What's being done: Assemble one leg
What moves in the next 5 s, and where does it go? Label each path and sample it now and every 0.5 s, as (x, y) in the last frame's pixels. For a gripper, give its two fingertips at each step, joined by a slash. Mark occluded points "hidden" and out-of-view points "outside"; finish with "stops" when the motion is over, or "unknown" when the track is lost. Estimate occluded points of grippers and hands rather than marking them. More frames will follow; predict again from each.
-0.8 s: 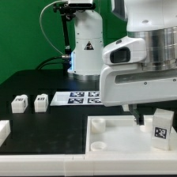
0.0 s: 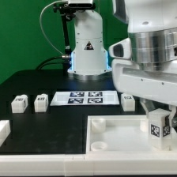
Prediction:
gripper: (156, 120)/(168, 124) (168, 120)/(170, 126) (157, 119)/outside (145, 122)/outside (150, 122)/(175, 124) (154, 122)/(165, 127) (165, 121)/(166, 128) (157, 121)/outside (148, 122)/outside (139, 128)/(168, 128) (149, 126)/(164, 129)

